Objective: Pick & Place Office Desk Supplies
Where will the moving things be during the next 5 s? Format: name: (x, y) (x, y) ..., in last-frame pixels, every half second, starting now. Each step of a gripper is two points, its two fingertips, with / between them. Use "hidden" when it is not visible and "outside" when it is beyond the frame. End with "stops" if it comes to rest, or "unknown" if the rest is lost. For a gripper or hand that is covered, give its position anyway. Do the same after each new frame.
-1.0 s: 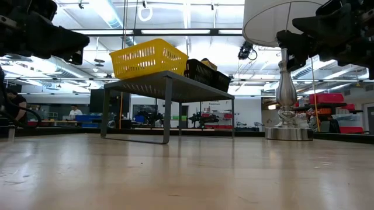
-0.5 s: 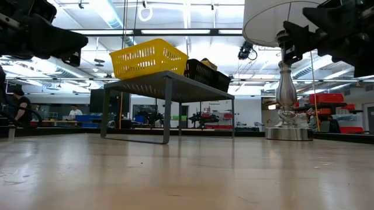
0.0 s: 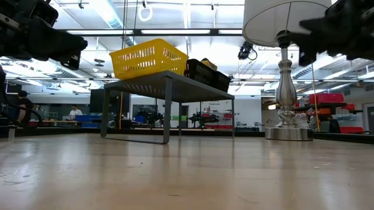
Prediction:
robot's left gripper: (87, 45)/(83, 42) (88, 43)/(83, 41) (88, 36)/(84, 33) (66, 19)/(58, 15) (61, 12)/(52, 8) (56, 9)/(47, 4) (86, 30)/(81, 26) stops
robot's right gripper: (298, 25)/(286, 36) (328, 13)/(309, 25) outside/(352, 16) (355, 17)/(345, 21) (351, 22)/(349, 23) (341, 23)/(339, 24) (336, 27)/(335, 28) stops

